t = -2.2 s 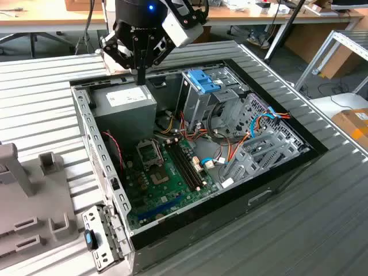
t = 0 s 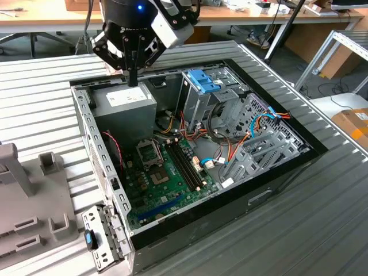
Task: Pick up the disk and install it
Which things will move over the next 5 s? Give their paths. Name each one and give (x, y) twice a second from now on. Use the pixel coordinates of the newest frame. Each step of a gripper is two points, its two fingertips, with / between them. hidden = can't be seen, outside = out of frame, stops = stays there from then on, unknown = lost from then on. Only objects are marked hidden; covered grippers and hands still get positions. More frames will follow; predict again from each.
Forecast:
gripper: (132, 85)/(131, 85) (125, 86)/(125, 86) (124, 86)/(123, 86) (120, 87)/(120, 87) (118, 87)/(118, 87) (115, 88)/(115, 88) (111, 89)/(111, 89) (108, 89)/(108, 89) (104, 90)/(104, 90) (98, 91)/(98, 91) (93, 92)/(93, 92)

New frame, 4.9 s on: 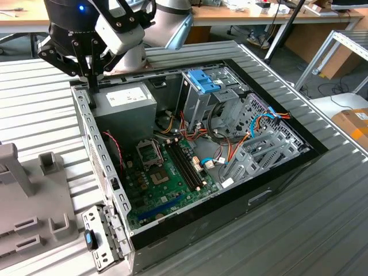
gripper: (94, 92)/(94, 92) (89, 93)/(89, 93) (85, 93)/(84, 93) (79, 94)/(78, 94) (73, 95)/(73, 96) (69, 96)/(68, 96) (63, 97)/(62, 97) (57, 98)/(56, 98) (50, 100)/(49, 100) (41, 101)/(41, 101) (34, 103)/(34, 103)

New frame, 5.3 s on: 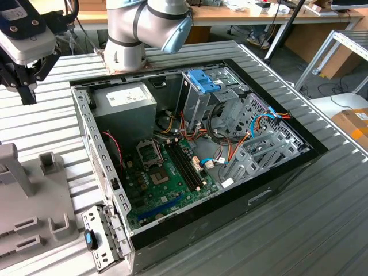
gripper: (31, 103)/(30, 103) (30, 103)/(29, 103) (26, 104)/(26, 104) (23, 105)/(23, 105) (19, 105)/(19, 105) (19, 105)/(18, 106) (19, 105)/(18, 106) (16, 106)/(16, 106) (6, 108)/(6, 108) outside outside

